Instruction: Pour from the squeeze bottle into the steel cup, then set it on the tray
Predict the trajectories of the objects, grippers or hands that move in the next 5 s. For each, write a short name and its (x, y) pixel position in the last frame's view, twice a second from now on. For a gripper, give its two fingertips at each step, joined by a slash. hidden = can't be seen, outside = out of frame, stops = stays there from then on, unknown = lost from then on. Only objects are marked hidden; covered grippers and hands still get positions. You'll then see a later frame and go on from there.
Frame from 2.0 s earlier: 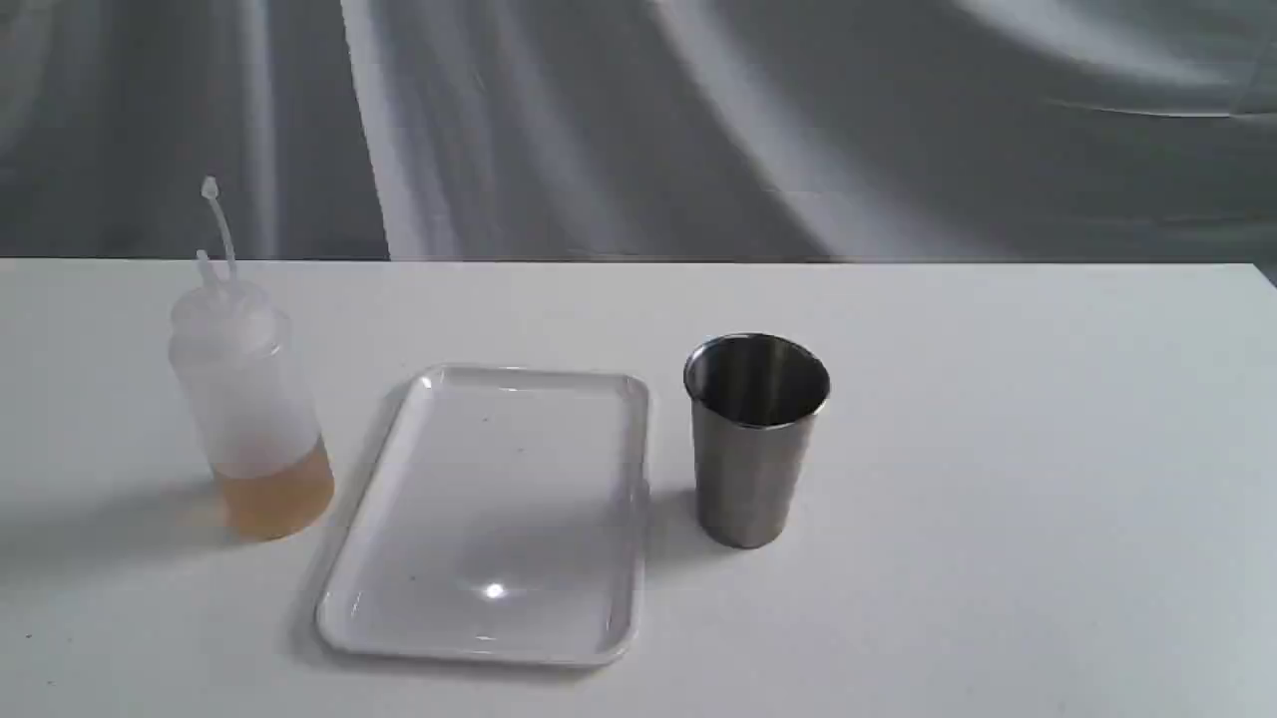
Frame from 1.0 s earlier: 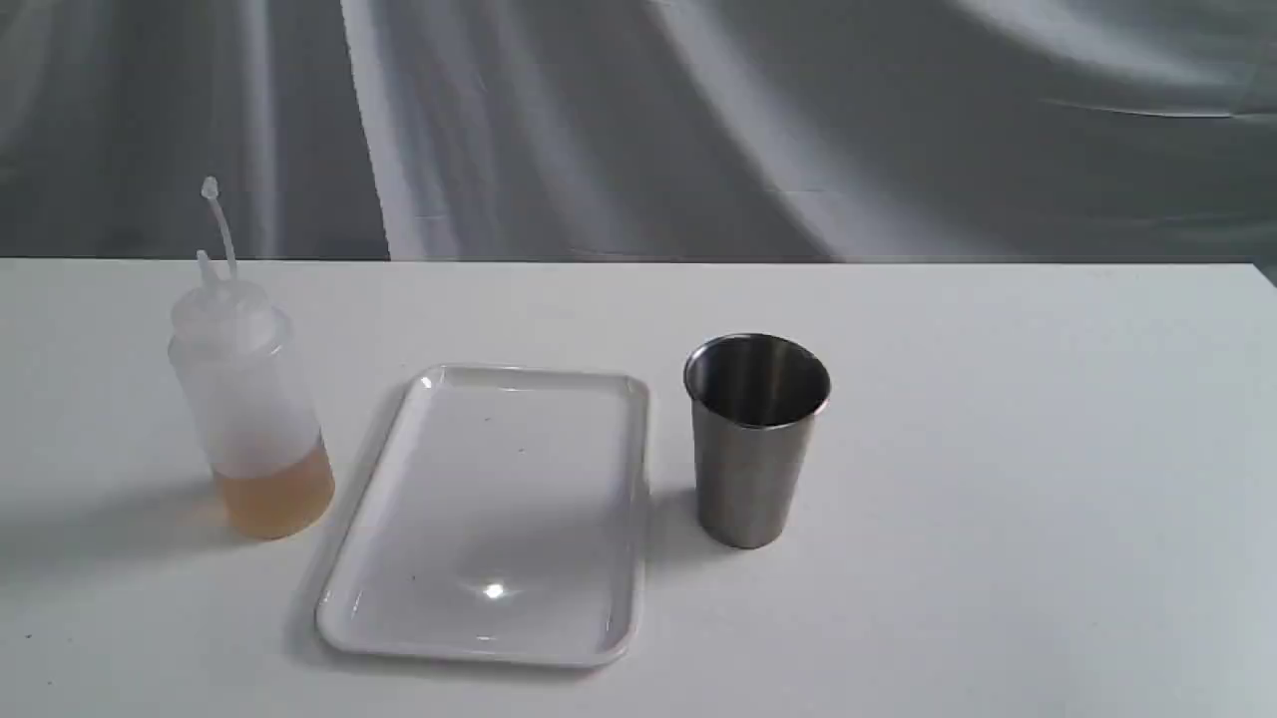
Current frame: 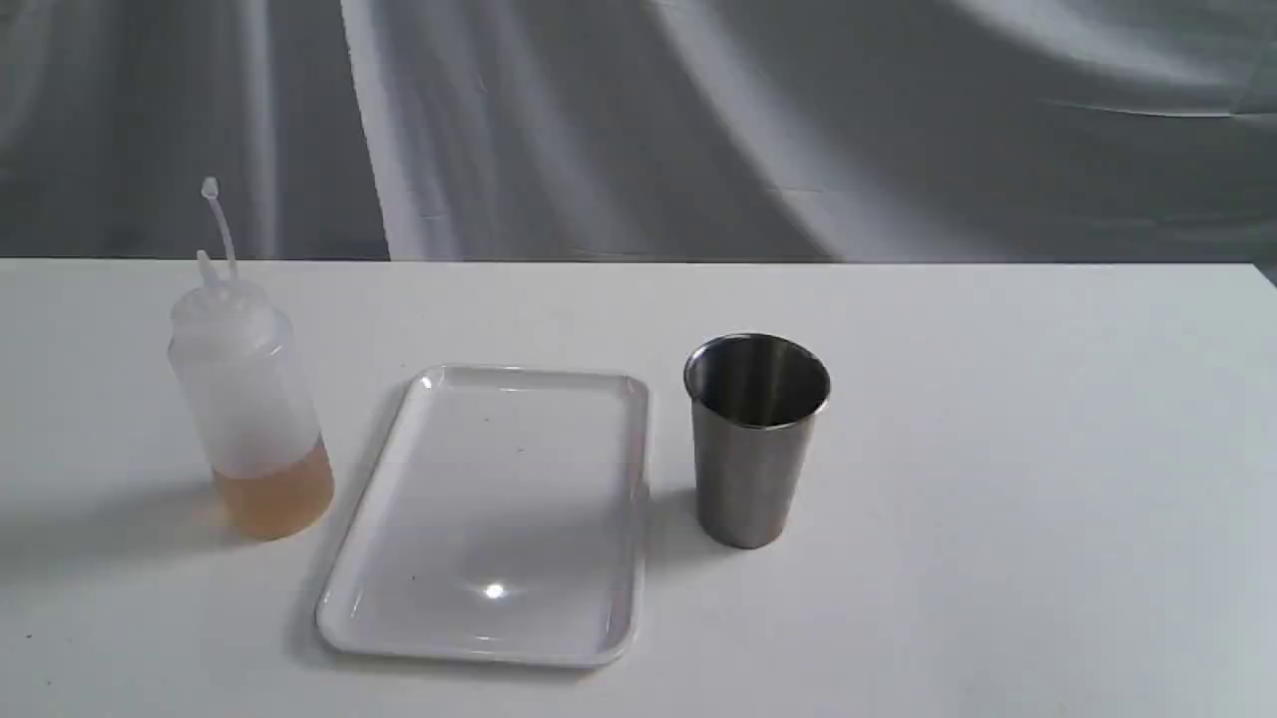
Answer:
robot's right gripper: outside outside outside outside outside outside outside (407, 8)/(407, 8) (379, 317)/(379, 317) (351, 420)/(351, 420) (306, 424)/(306, 424)

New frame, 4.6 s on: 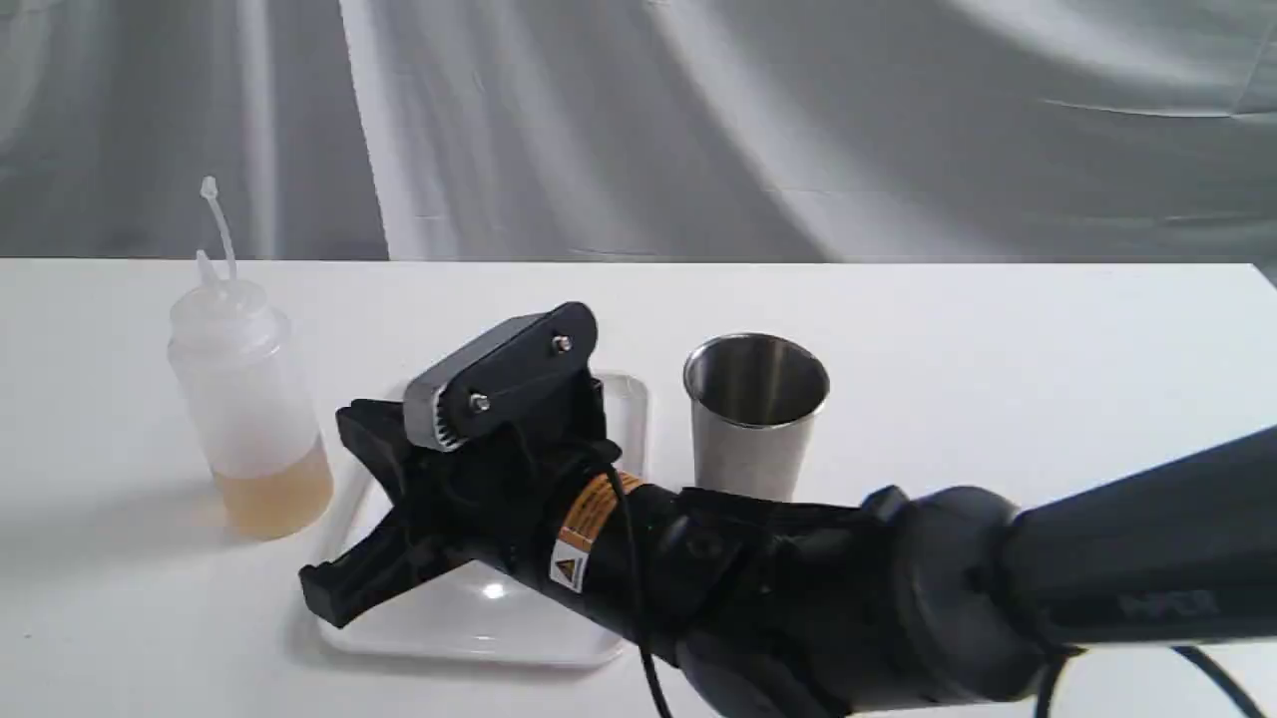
robot's right gripper: (354, 427)/(354, 427) (304, 434)/(304, 434) (250, 504)/(377, 420) (236, 482)/(374, 391) (214, 471)/(350, 385) (207, 469)/(340, 385) (206, 466)/(335, 379) (199, 484)/(325, 392) (181, 461)/(311, 372) (187, 461)/(307, 378) (205, 448)/(291, 388)

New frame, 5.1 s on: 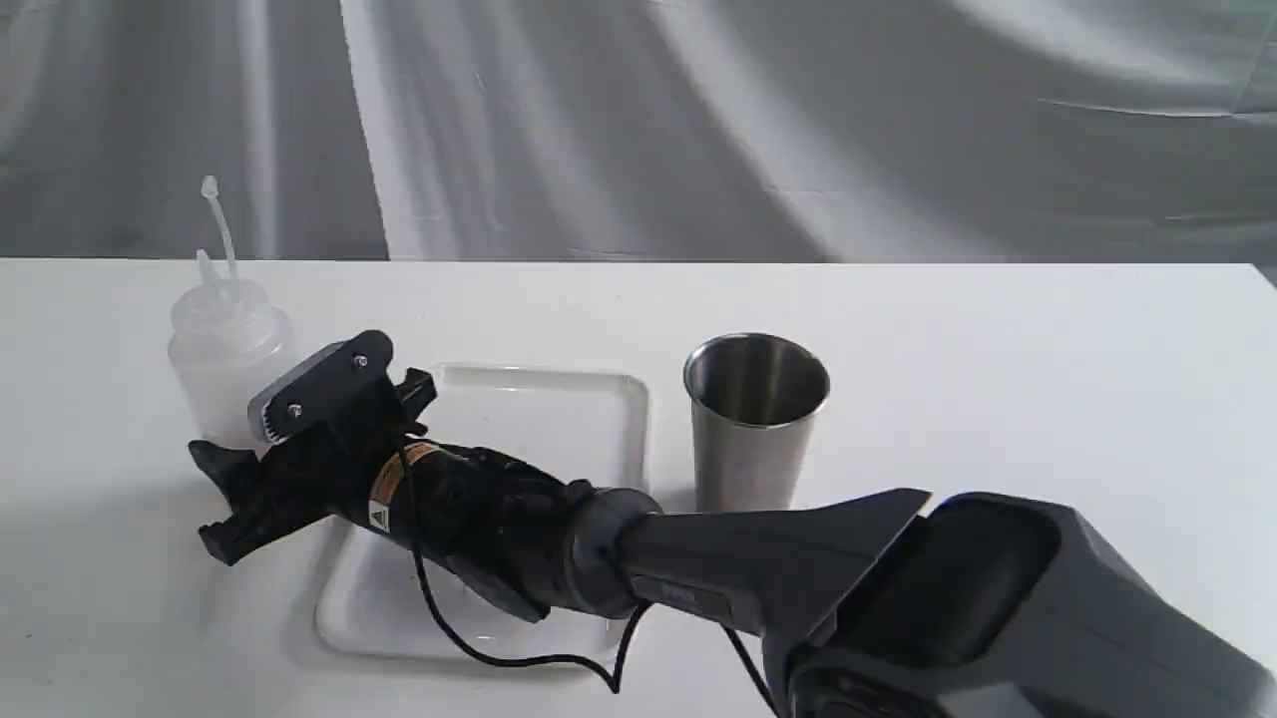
translucent squeeze bottle with amber liquid: (249, 403) (239, 363) (221, 254) (312, 132) (569, 128) (849, 163) (981, 102) (1048, 146) (1097, 217) (1095, 261) (1037, 267)
robot's right gripper: (205, 448)/(291, 388) (207, 432)/(293, 370) (184, 354)/(277, 280) (206, 188)/(333, 110) (477, 210)/(616, 127) (749, 266)/(893, 173) (858, 195)/(1024, 104) (853, 224)/(994, 146) (1087, 337)/(1240, 260) (1035, 299)/(1159, 216) (1002, 323)/(1082, 221)

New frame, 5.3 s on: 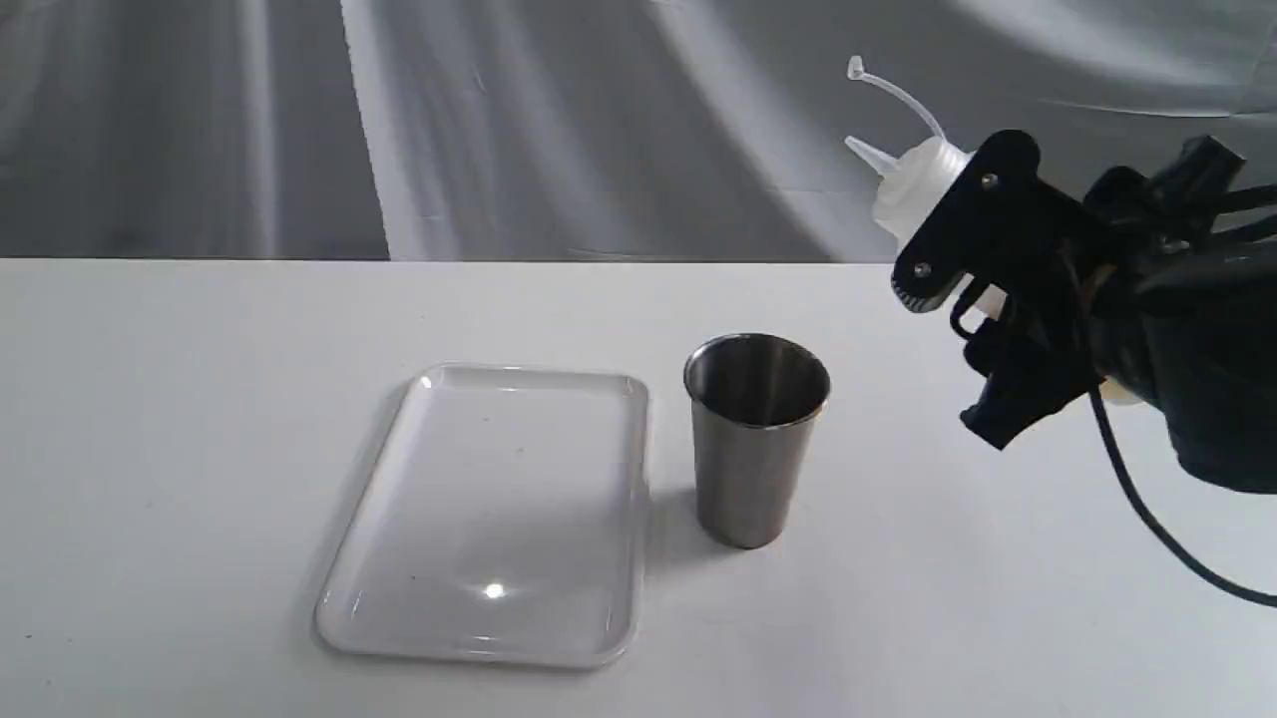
translucent squeeze bottle with amber liquid: (1024, 273) (1026, 263) (1014, 271) (1002, 278) (994, 280) (989, 279) (984, 277) (976, 249) (969, 246) (964, 238) (962, 235)
robot's right gripper: (1001, 323)/(1083, 223) (1010, 312)/(1087, 208) (1023, 335)/(1084, 232) (1007, 333)/(1025, 219) (1016, 334)/(1008, 220) (1016, 335)/(989, 225) (1016, 327)/(982, 219) (1011, 285)/(956, 185) (1005, 281)/(947, 182) (998, 284)/(954, 179) (976, 289)/(977, 174)

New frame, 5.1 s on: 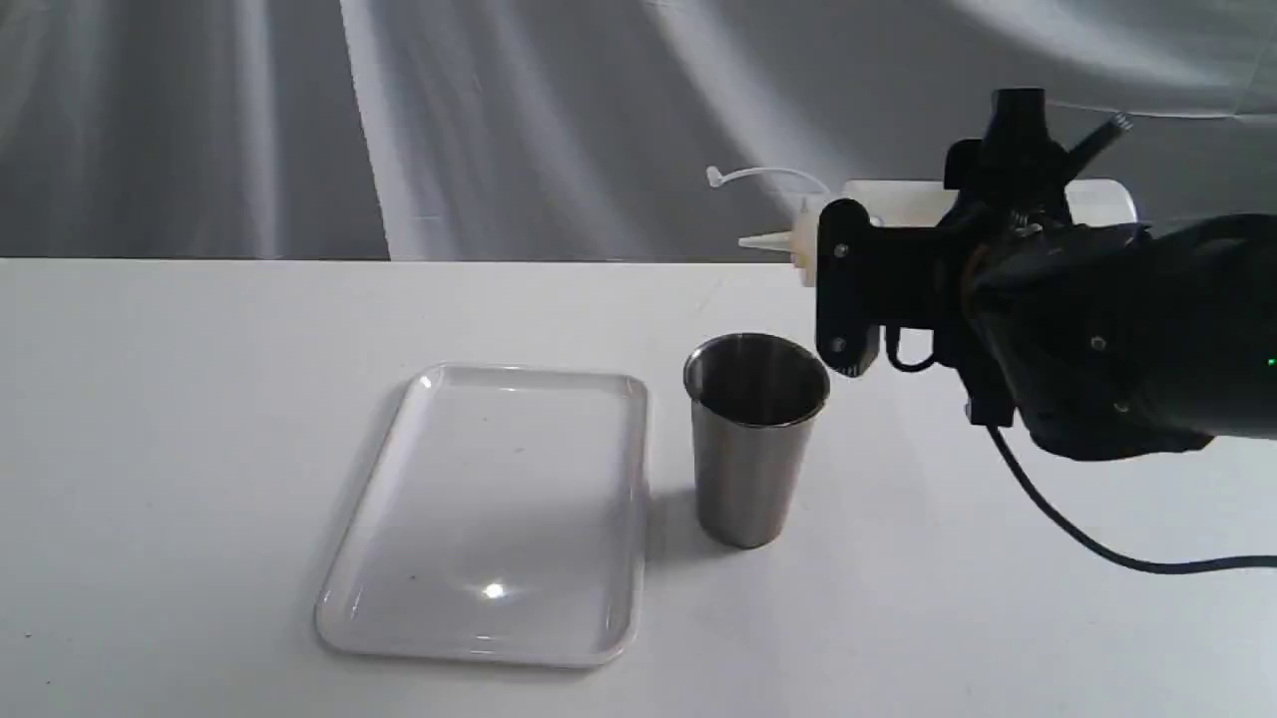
translucent squeeze bottle with amber liquid: (962, 235) (954, 249) (908, 152) (770, 134) (655, 228) (611, 347) (553, 391) (499, 380) (445, 369) (482, 393) (509, 400)
robot's right gripper: (971, 290)/(982, 174) (936, 309)/(1008, 213) (847, 223)/(953, 147) (690, 235)/(781, 116) (569, 323)/(673, 193) (532, 446)/(644, 329) (478, 447)/(590, 359) (394, 377)/(499, 318) (387, 408)/(482, 357) (434, 419)/(527, 380) (454, 427)/(544, 388)

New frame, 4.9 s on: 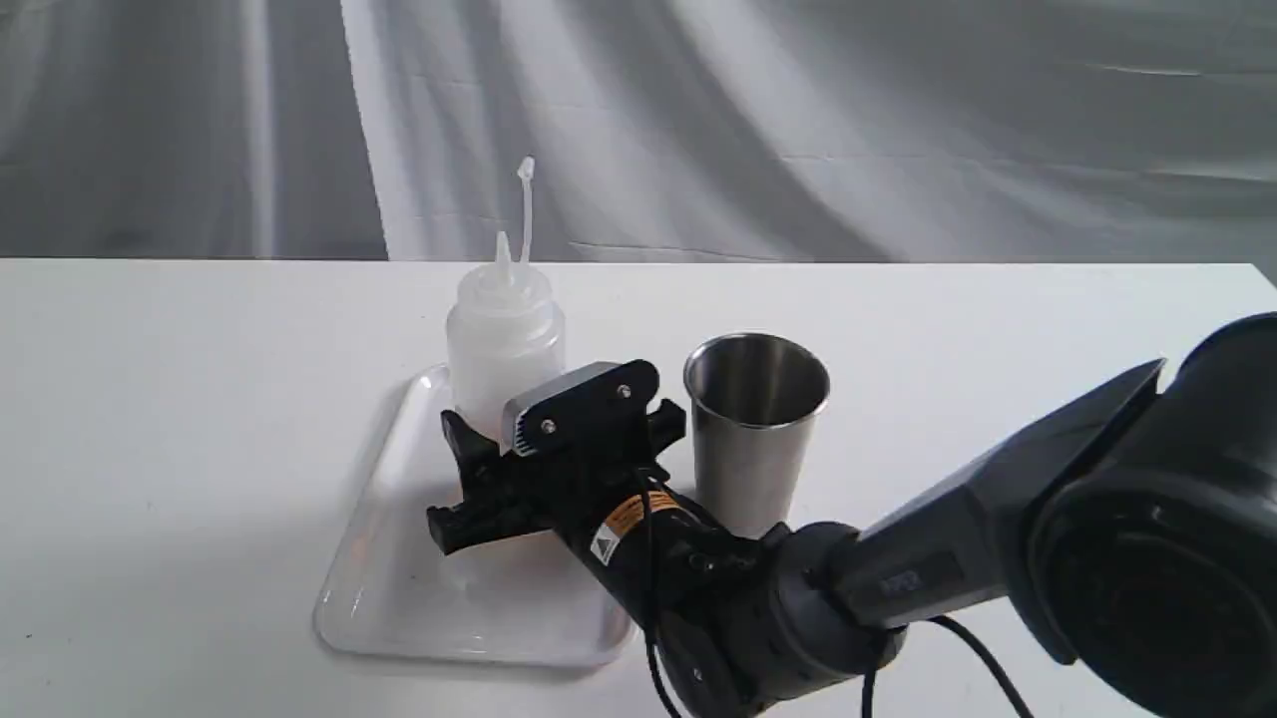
robot's right gripper: (451, 421)/(543, 382) (457, 442)/(547, 403) (434, 445)/(560, 391) (427, 444)/(564, 386) (438, 446)/(576, 386) (448, 473)/(590, 389) (425, 492)/(582, 371) (408, 550)/(610, 351) outside/(741, 539) outside outside

